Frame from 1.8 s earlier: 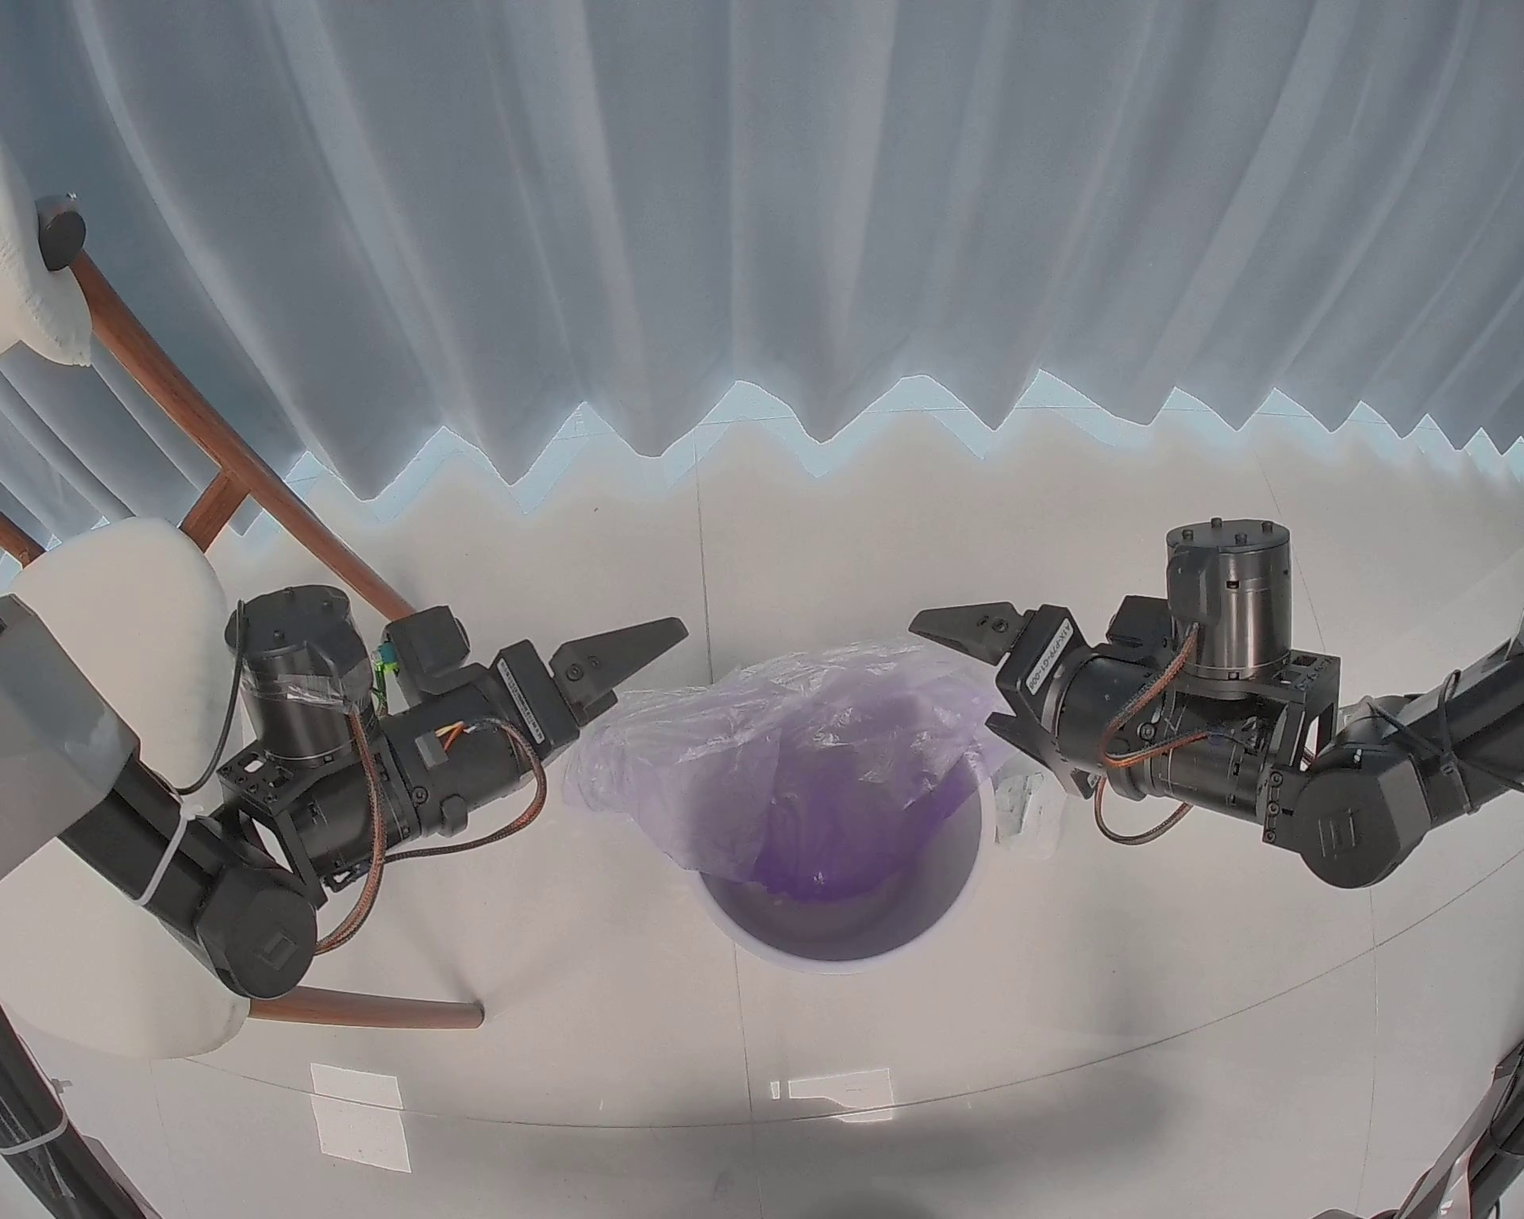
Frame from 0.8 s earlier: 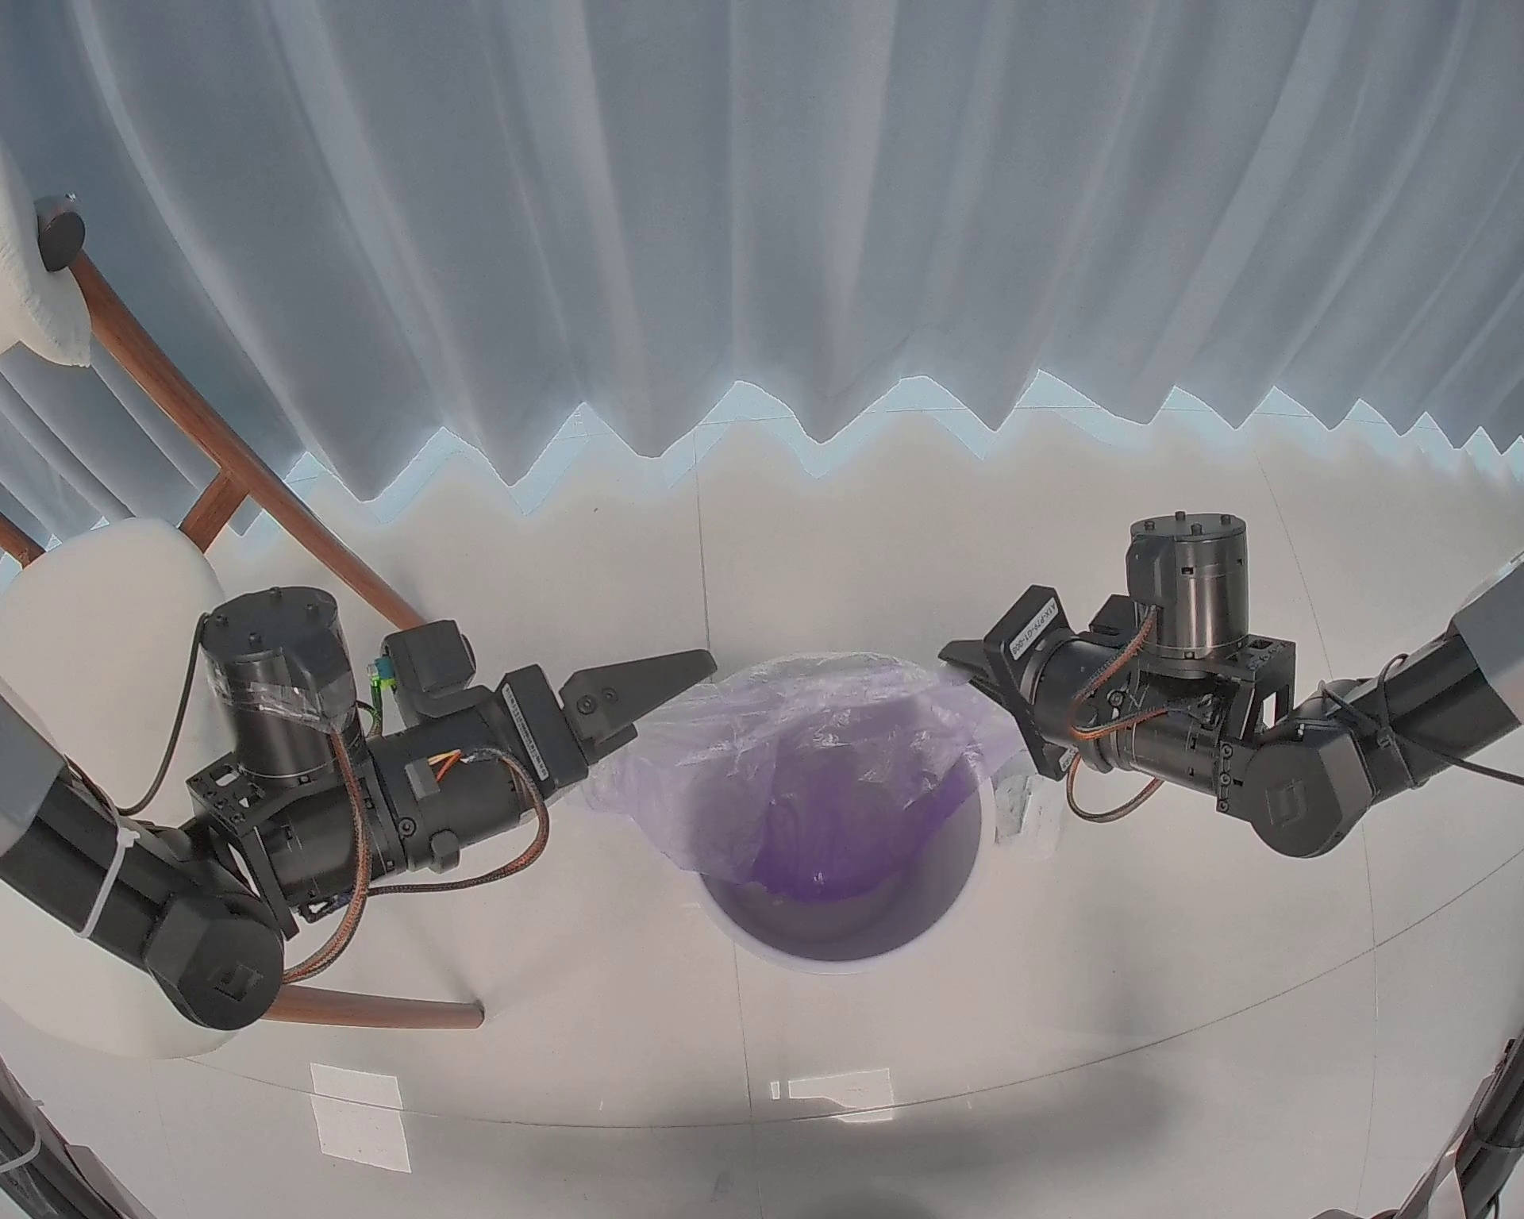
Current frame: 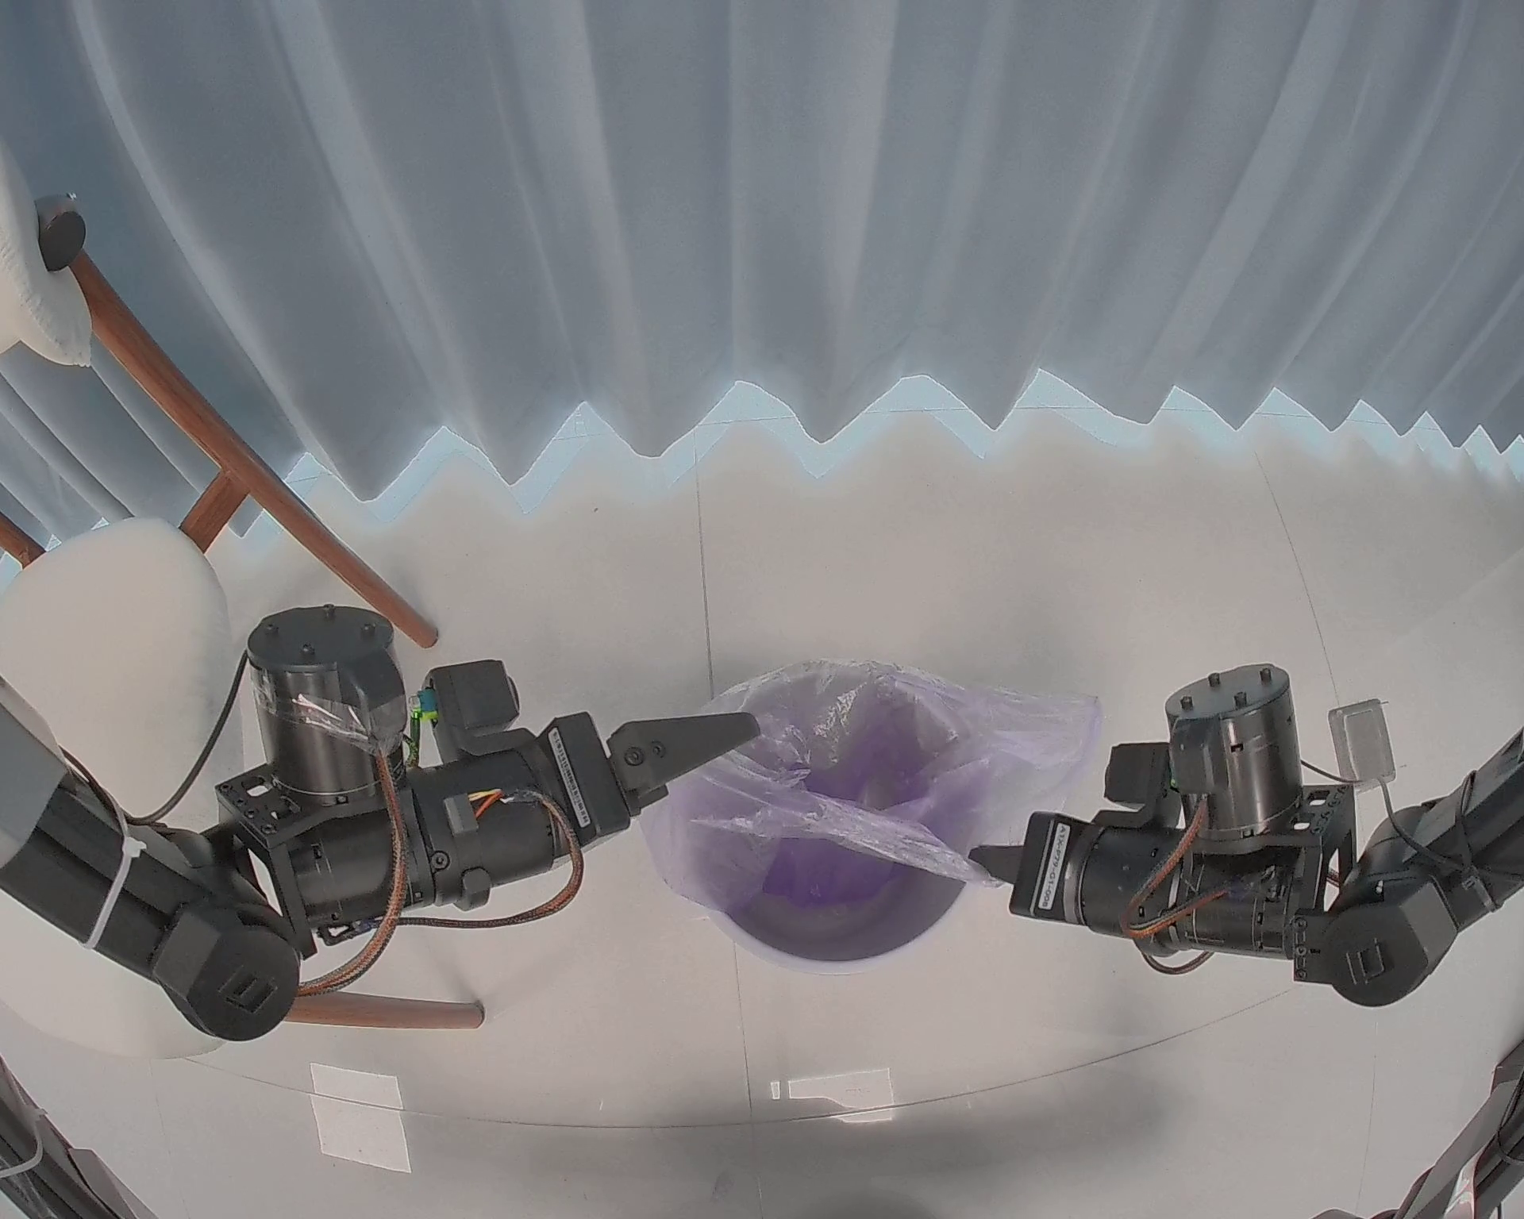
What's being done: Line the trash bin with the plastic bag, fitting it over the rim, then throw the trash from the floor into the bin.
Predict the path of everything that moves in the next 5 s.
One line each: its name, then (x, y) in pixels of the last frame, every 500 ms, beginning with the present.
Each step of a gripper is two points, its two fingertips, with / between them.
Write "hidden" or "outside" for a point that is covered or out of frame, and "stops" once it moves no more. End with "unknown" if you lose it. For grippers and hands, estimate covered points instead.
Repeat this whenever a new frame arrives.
purple plastic bag: (848, 781) (853, 781) (856, 750) (853, 742) (848, 745) stops
robot's left gripper: (665, 784)/(752, 729) (662, 752)/(741, 704) (670, 779)/(753, 736) (678, 802)/(765, 768) (679, 819)/(767, 789) (691, 837)/(780, 809) (690, 823)/(777, 789) (670, 800)/(757, 762) (670, 789)/(756, 750) (660, 785)/(749, 743) (658, 773)/(746, 731)
robot's right gripper: (974, 867)/(980, 868) (955, 922)/(962, 923) (945, 948)/(951, 949) (919, 965)/(925, 965) (913, 982)/(919, 982) (861, 998)/(965, 989) (871, 958)/(980, 948) (900, 821)/(1011, 828) (900, 711)/(978, 724) (873, 766)/(879, 766) (781, 822)/(787, 822)

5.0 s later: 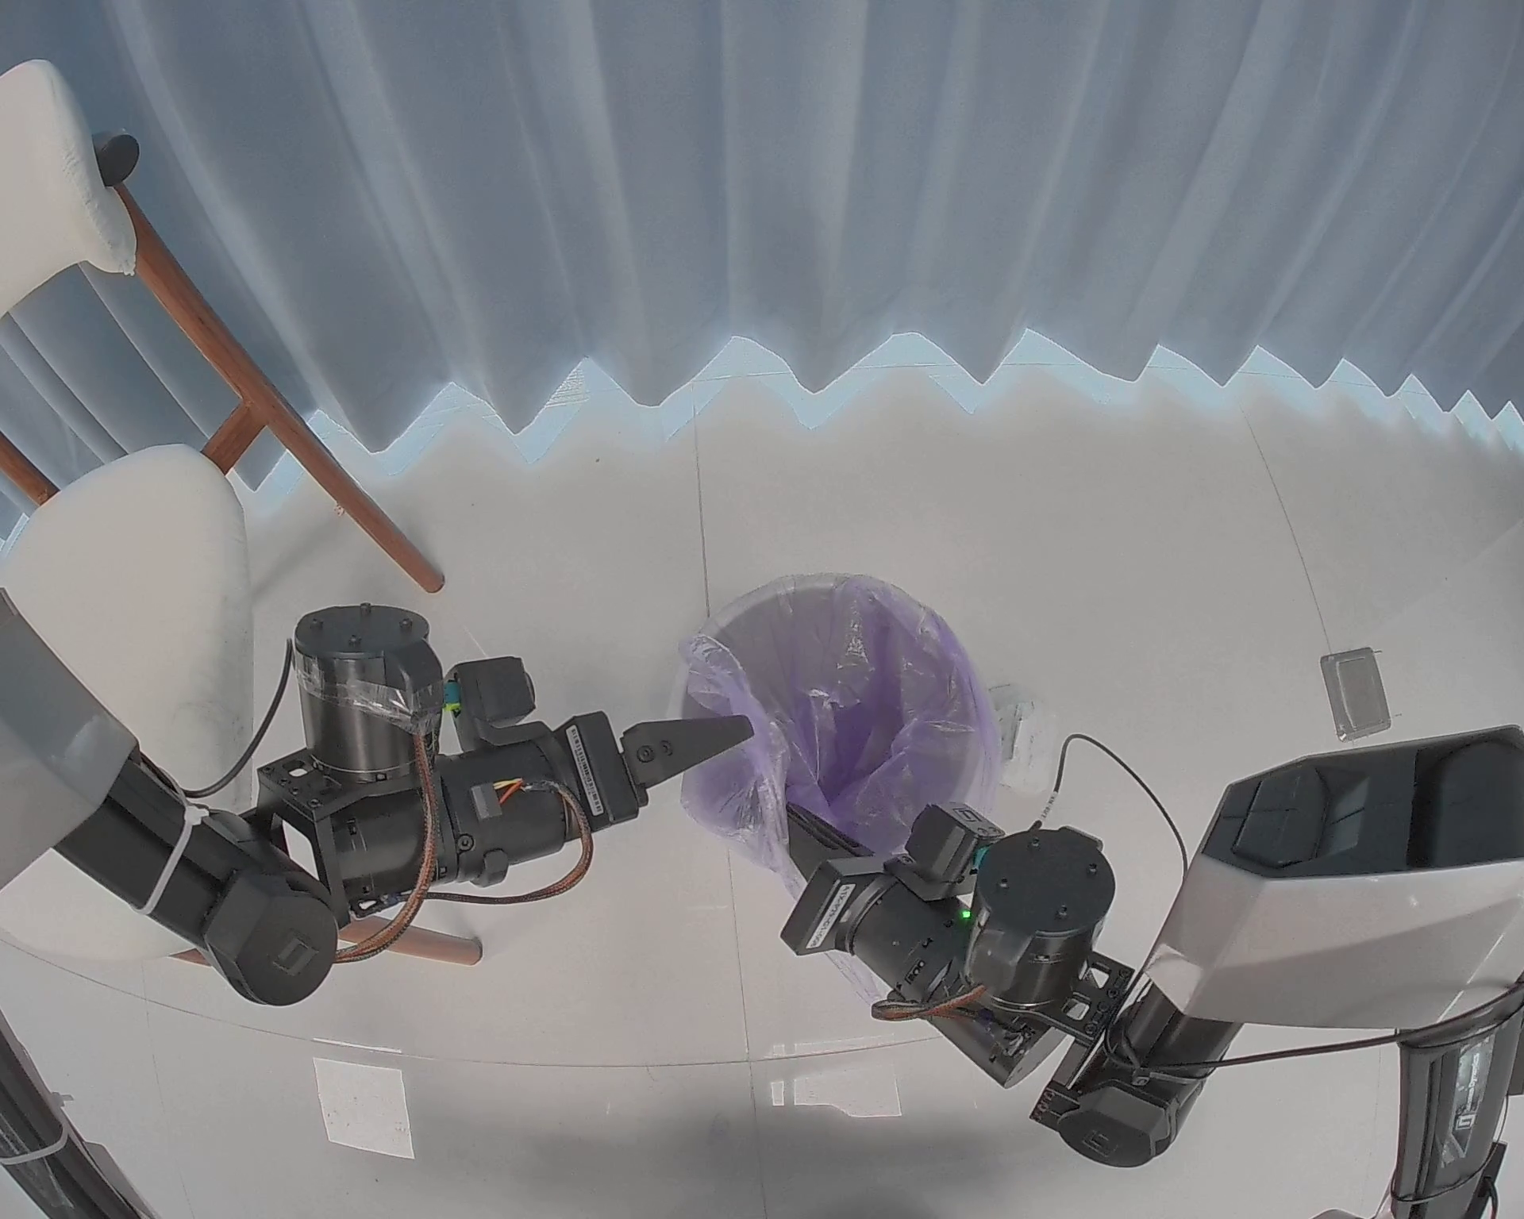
purple plastic bag: (838, 752) (838, 755) (838, 755) (838, 755) (837, 756) (833, 759) (830, 763) (824, 769) (813, 777) stops
robot's left gripper: (658, 773)/(746, 731) (691, 799)/(788, 762) (692, 795)/(788, 757) (673, 765)/(768, 723) (657, 751)/(749, 707) (651, 753)/(741, 708) (668, 792)/(755, 753) (700, 781)/(704, 780) (645, 830)/(650, 830) (632, 876)/(638, 876) (642, 876)/(647, 876)
robot's right gripper: (781, 822)/(787, 822) (734, 905)/(741, 904) (772, 875)/(778, 874) (822, 748)/(828, 748) (771, 724)/(777, 725) (690, 804)/(697, 804) (680, 847)/(687, 845) (760, 883)/(766, 882) (858, 821)/(864, 821) (876, 794)/(882, 794) (863, 818)/(869, 818)

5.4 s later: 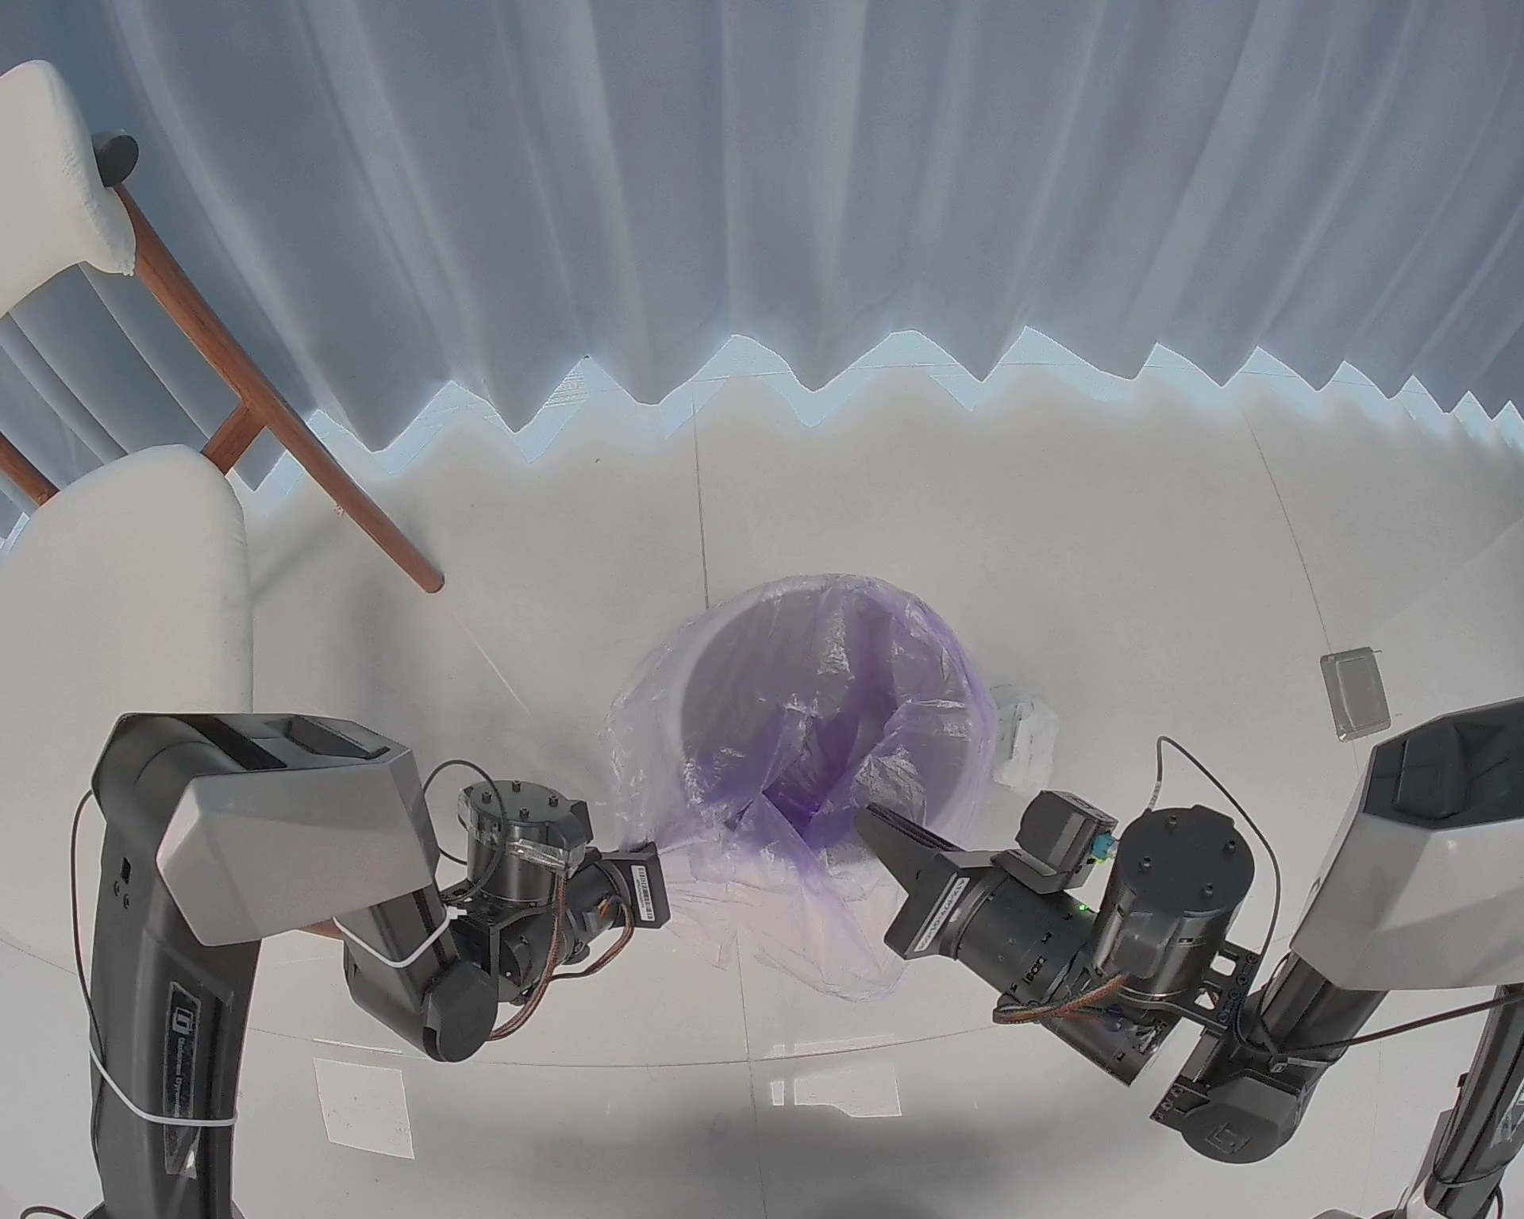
purple plastic bag: (805, 774) (800, 774) (798, 775) (795, 776) (797, 802) (799, 827) (800, 852) (798, 921) (798, 921) (798, 912) (798, 867)
robot's left gripper: (647, 851)/(652, 851) (575, 838)/(679, 843) (534, 791)/(652, 806) (541, 713)/(683, 753) (539, 474)/(715, 481) (436, 199)/(578, 81) (359, 506)/(462, 518) (311, 517)/(345, 551) (319, 406)/(329, 332) (354, 452)/(420, 391) (359, 457)/(425, 402)
robot's right gripper: (860, 827)/(866, 827) (860, 829)/(866, 829) (856, 829)/(862, 830) (854, 799)/(860, 800) (883, 753)/(890, 754) (956, 718)/(962, 720) (980, 667)/(1012, 666) (958, 739)/(1072, 727) (915, 748)/(1032, 736) (903, 745)/(1019, 733) (900, 756)/(1016, 743)

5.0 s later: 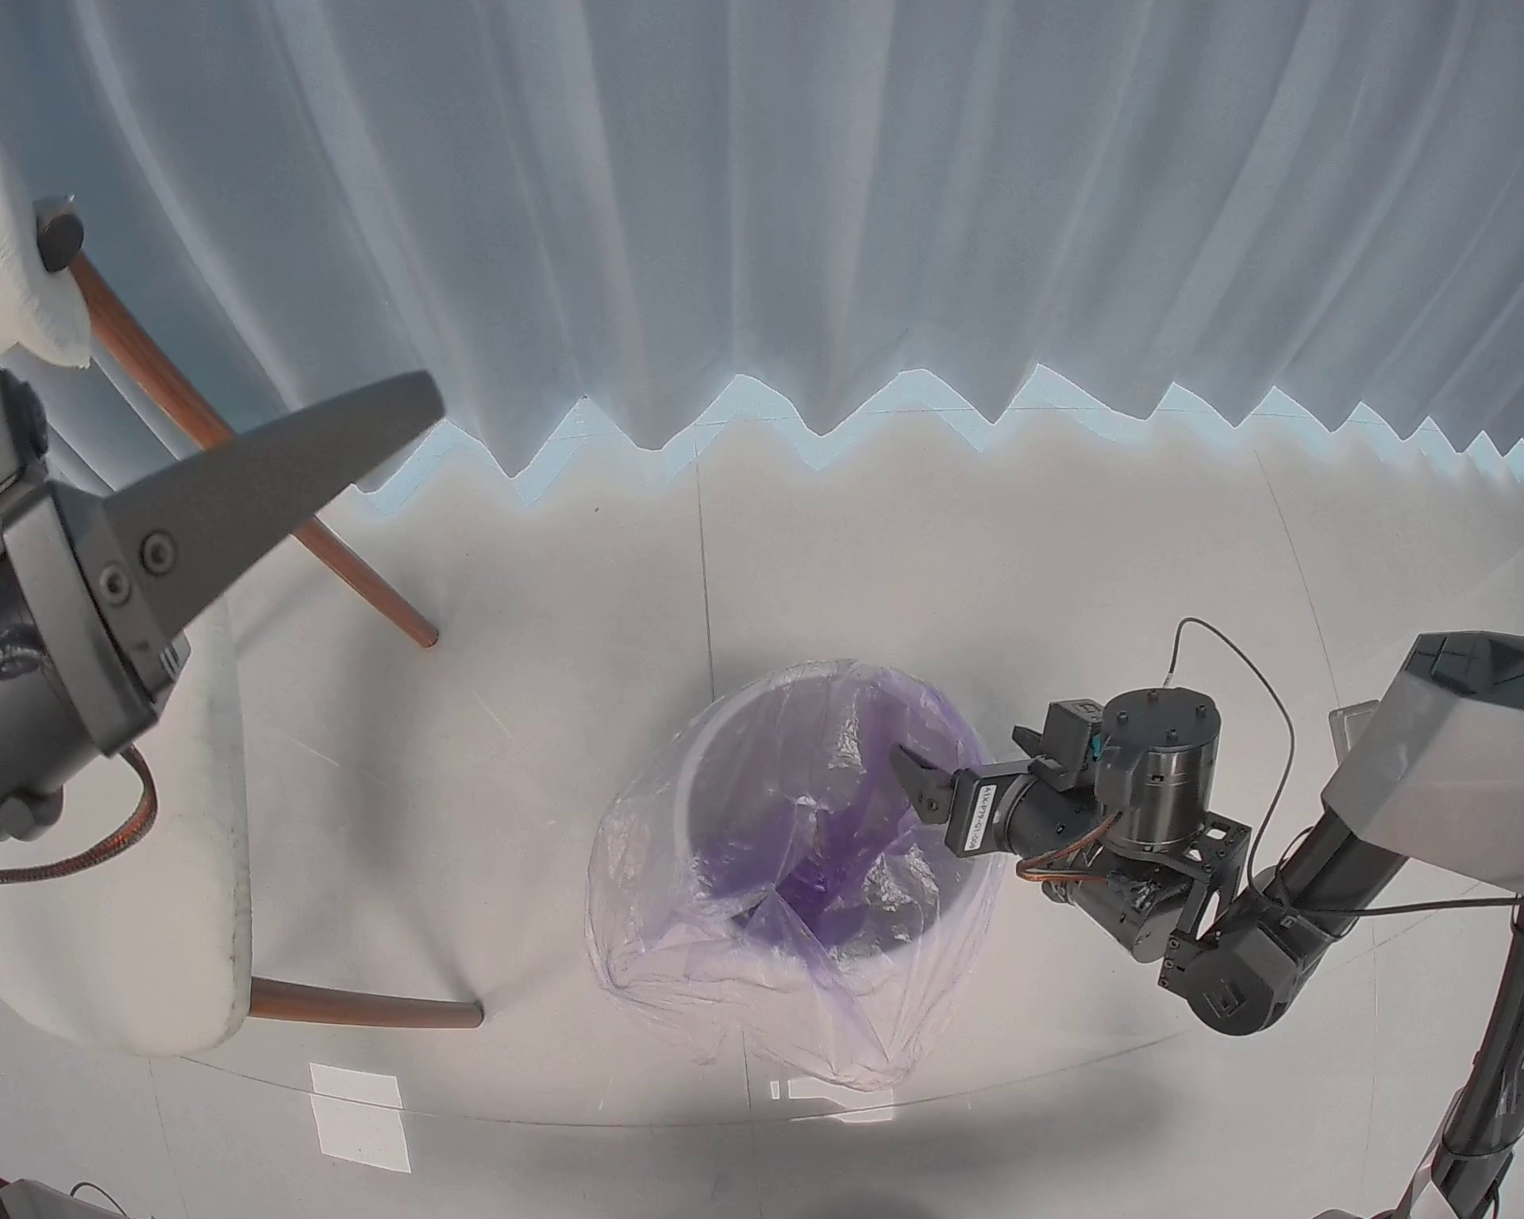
purple plastic bag: (798, 867) (796, 846) (795, 836) (803, 836) (819, 819) stops
robot's left gripper: (359, 457)/(425, 402) (378, 500)/(437, 482) (376, 509)/(437, 503) (378, 515)/(440, 513) (379, 519)/(444, 521) (382, 522)/(447, 526) (383, 523)/(450, 528) (383, 523)/(449, 528) (387, 525)/(455, 531) (413, 540)/(502, 549) (483, 678)/(574, 759)
robot's right gripper: (900, 756)/(1016, 743) (942, 726)/(1050, 722) (948, 743)/(1046, 739) (998, 724)/(1004, 724) (1027, 688)/(1032, 688) (1019, 719)/(1025, 720) (1010, 733)/(1015, 734) (1003, 746)/(1008, 748) (1000, 747)/(1005, 748) (976, 696)/(1060, 718) (1051, 582)/(1132, 618)

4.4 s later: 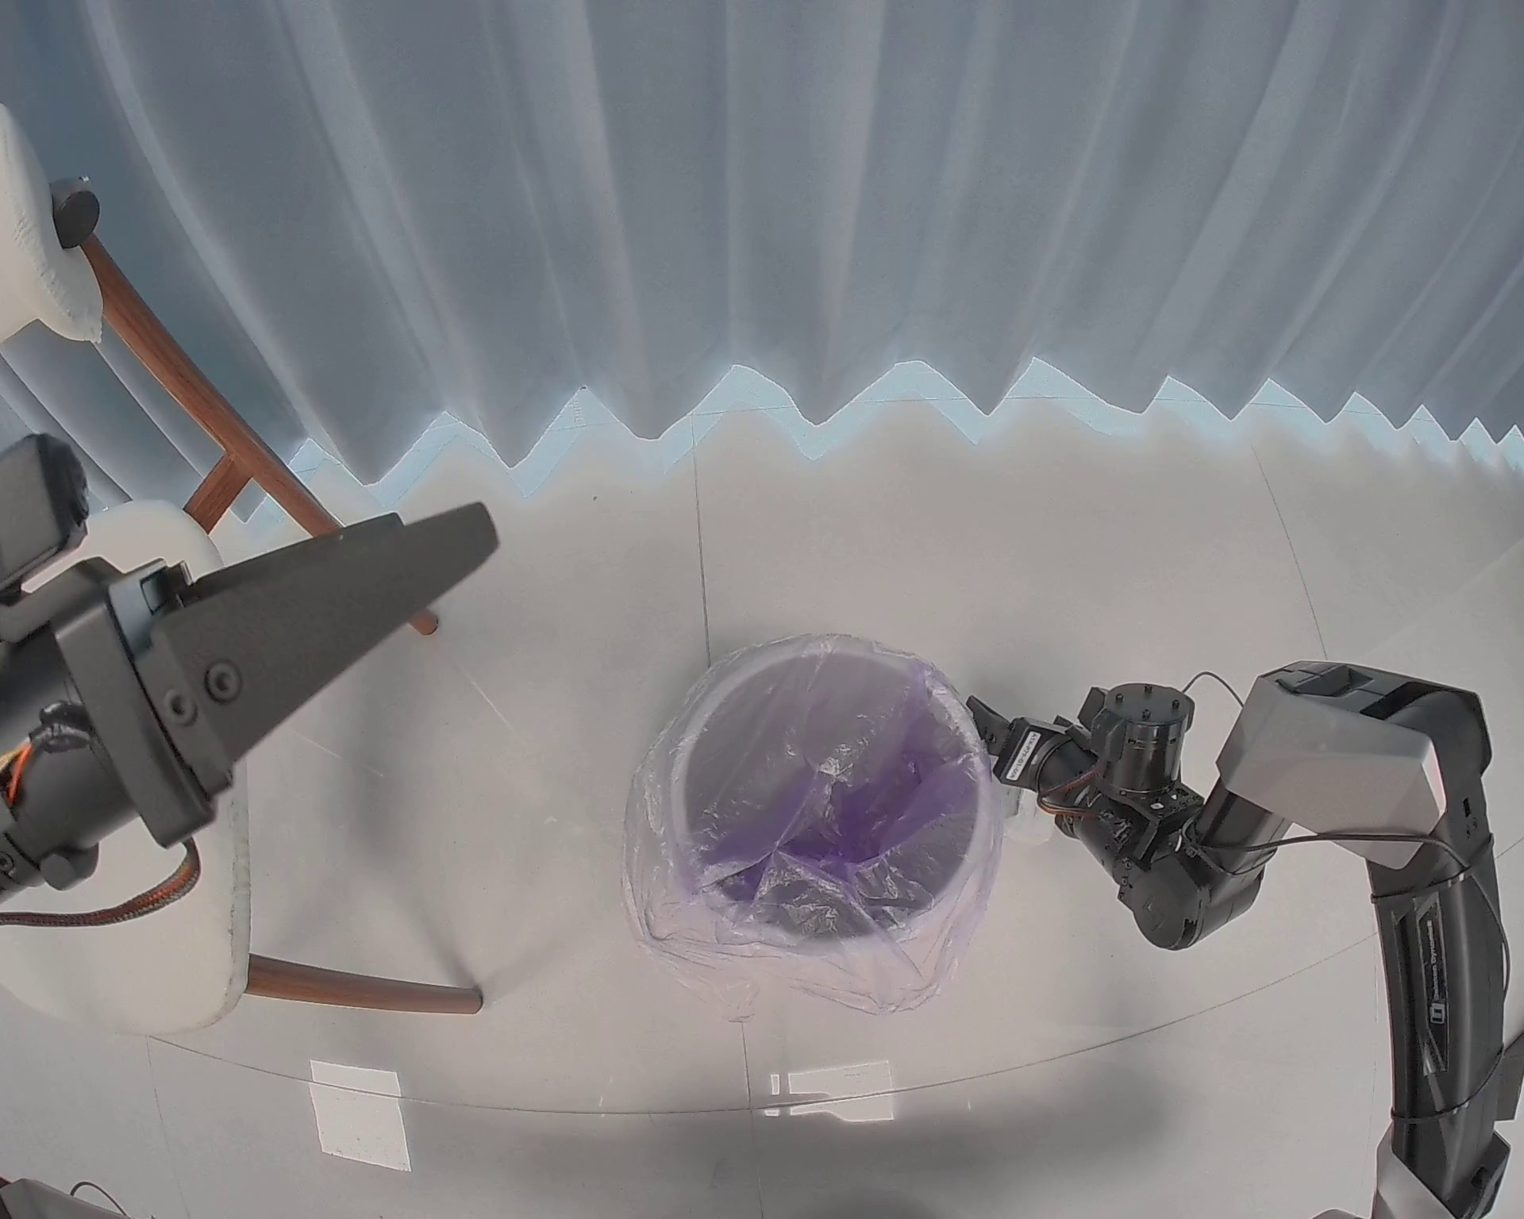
robot's left gripper: (399, 527)/(480, 530) (471, 632)/(559, 698) (496, 513)/(584, 539) (546, 539)/(668, 605) (556, 434)/(689, 452) (636, 616)/(733, 608) (647, 681)/(720, 652) (630, 742)/(696, 712) (651, 772)/(711, 731) (669, 769)/(720, 718) (670, 768)/(717, 721)
robot's right gripper: (971, 709)/(1053, 730) (1035, 607)/(1116, 639) (1111, 561)/(1179, 625) (1184, 701)/(1218, 787) (1263, 743)/(1256, 841) (1232, 794)/(1241, 893) (1231, 803)/(1235, 910) stops

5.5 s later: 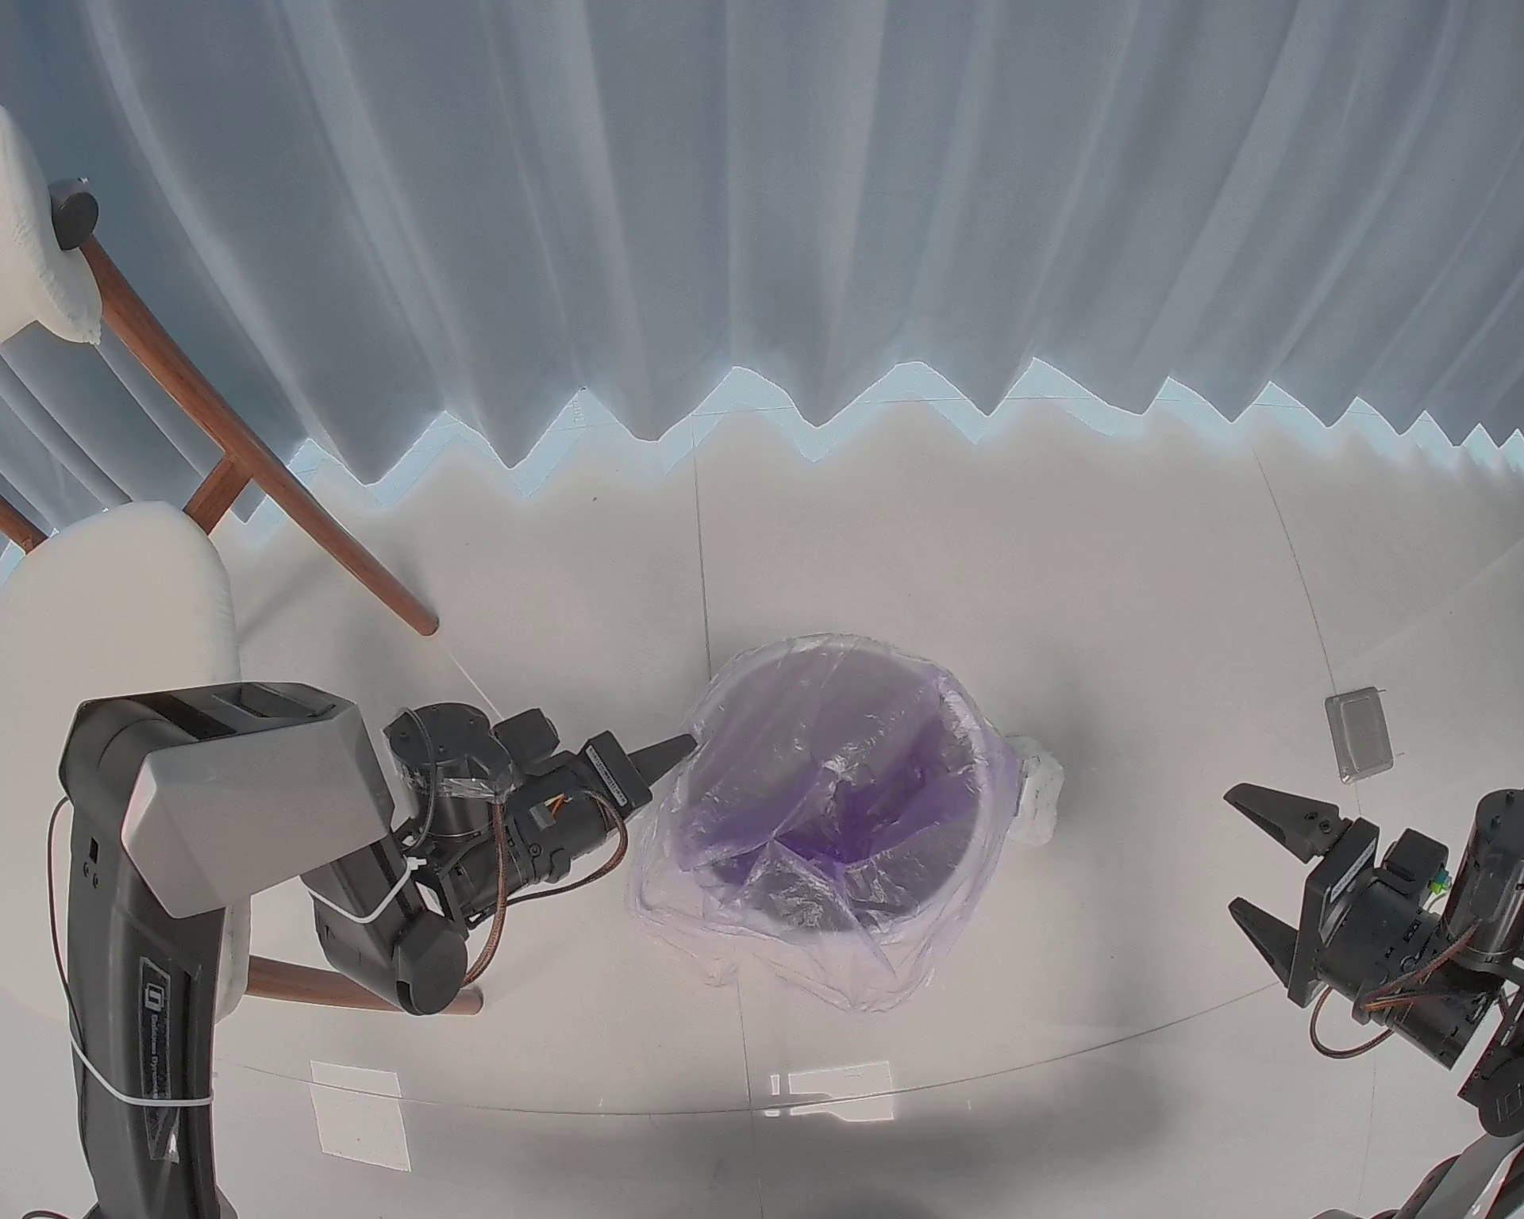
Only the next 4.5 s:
robot's left gripper: (688, 746)/(691, 743) (676, 731)/(678, 728) (664, 736)/(667, 734) (662, 756)/(664, 754) (662, 788)/(664, 785) (673, 804)/(676, 802) (675, 790)/(678, 788) stops
robot's right gripper: (1228, 807)/(1231, 915) (1227, 808)/(1230, 916) (1223, 811)/(1228, 919) (1221, 813)/(1227, 921) (1220, 814)/(1226, 922) (1166, 861)/(1177, 961) (991, 1000)/(1043, 1068) (908, 964)/(974, 1032) (916, 869)/(971, 952) (900, 825)/(949, 916)

